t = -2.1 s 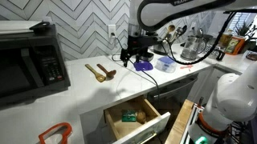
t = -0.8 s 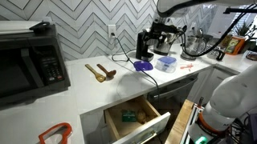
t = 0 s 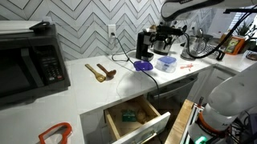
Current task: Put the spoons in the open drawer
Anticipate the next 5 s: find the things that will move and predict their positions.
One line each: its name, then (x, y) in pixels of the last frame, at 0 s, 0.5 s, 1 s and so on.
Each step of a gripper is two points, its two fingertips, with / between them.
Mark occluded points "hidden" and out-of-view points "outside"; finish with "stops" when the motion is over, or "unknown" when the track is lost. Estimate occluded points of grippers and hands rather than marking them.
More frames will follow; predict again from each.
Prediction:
gripper: (164, 49)/(152, 48) (180, 51)/(169, 49) (189, 56)/(178, 54) (189, 56)/(178, 54) (195, 59)/(185, 58) (192, 65)/(182, 62) (188, 65)/(181, 63) (191, 65)/(182, 62) (191, 67)/(185, 64) (189, 67)/(187, 66) (188, 66)/(187, 65)

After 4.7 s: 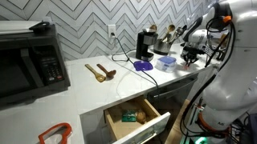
red measuring spoons: (187, 67) (188, 63) (188, 59) (188, 53) (182, 49) (174, 53) (168, 58) (166, 60) (160, 69) (149, 84) (141, 96)
gripper: (189, 66)/(187, 66) (188, 65)/(187, 65) (188, 61)/(187, 60) (189, 56)/(187, 55) (184, 51)/(182, 51) (174, 53)/(172, 54) (167, 61)/(165, 62) (167, 61)/(165, 61) (158, 68)/(158, 69) (147, 85)/(147, 86) (139, 98)/(140, 99)

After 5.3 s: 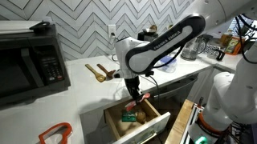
red measuring spoons: (137, 102) (136, 112) (135, 121) (134, 121) (134, 122) hidden hidden hidden hidden hidden hidden
white drawer with gold handle: (136, 122) (136, 122) (136, 122) (136, 122) (136, 122) (136, 122) (135, 122) (134, 121) (131, 119) (129, 117) (128, 115)
gripper: (136, 103)/(138, 104) (133, 104)/(138, 108) (129, 102)/(140, 109) (128, 108)/(140, 115) (128, 124)/(144, 133) (123, 126)/(137, 137) (125, 127)/(139, 138) (124, 122)/(137, 133) (122, 114)/(133, 125) (120, 107)/(131, 118) (118, 103)/(129, 114)

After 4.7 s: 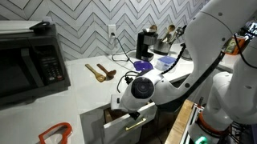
gripper: (119, 105)/(130, 115) (118, 103)/(128, 113) (117, 103)/(127, 113) (116, 103)/(126, 113) (116, 102)/(126, 113) (116, 101)/(125, 112) (114, 97)/(123, 108) (114, 95)/(122, 107) (115, 90)/(121, 105) (120, 85)/(121, 101) (127, 79)/(124, 94)

